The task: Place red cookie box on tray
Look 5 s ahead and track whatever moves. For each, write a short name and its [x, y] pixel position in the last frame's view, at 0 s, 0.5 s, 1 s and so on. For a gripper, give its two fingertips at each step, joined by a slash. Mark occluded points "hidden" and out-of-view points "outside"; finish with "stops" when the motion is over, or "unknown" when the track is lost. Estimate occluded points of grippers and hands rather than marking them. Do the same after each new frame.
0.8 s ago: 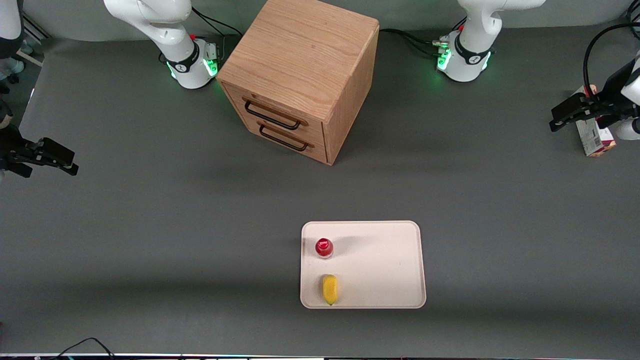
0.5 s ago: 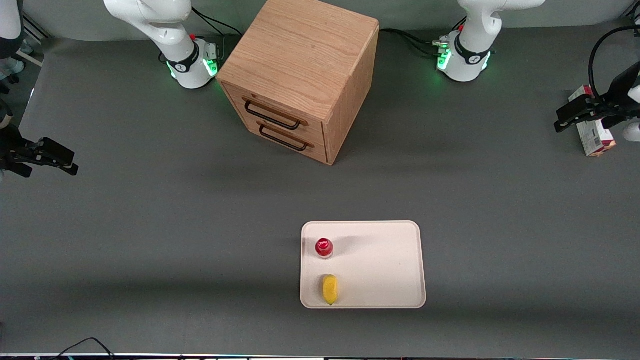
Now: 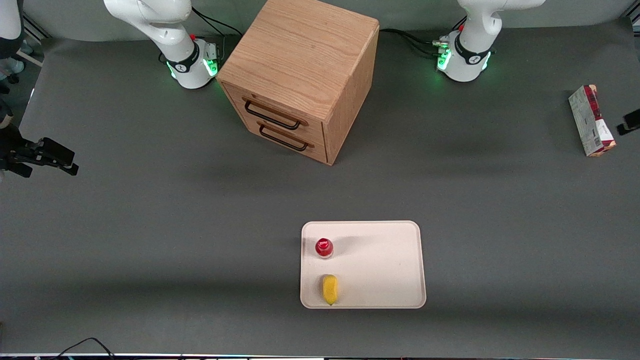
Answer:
red and white cookie box: [592, 121] [592, 121] [592, 121] [592, 121] [591, 121] [591, 122] [590, 134] [592, 165] [593, 196] [519, 224] [448, 247]
right gripper: [618, 131]/[624, 119] outside outside [591, 116]/[602, 113] [588, 118]/[600, 115] [585, 120]/[598, 118] [583, 133]/[597, 132] [585, 164]/[598, 162] [586, 194]/[600, 191] [508, 219]/[525, 219] [434, 242]/[452, 242]

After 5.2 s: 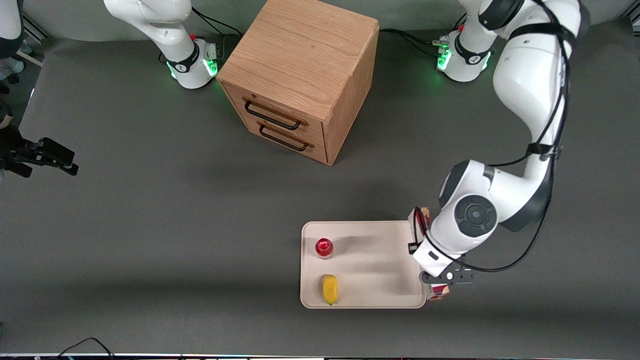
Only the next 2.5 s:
red and white cookie box: [429, 254] [415, 260] stops
right gripper: [415, 250]/[433, 250] [402, 257]/[421, 257] [399, 256]/[424, 255] [451, 220]/[468, 216] [504, 185]/[512, 176] [551, 153]/[551, 140]

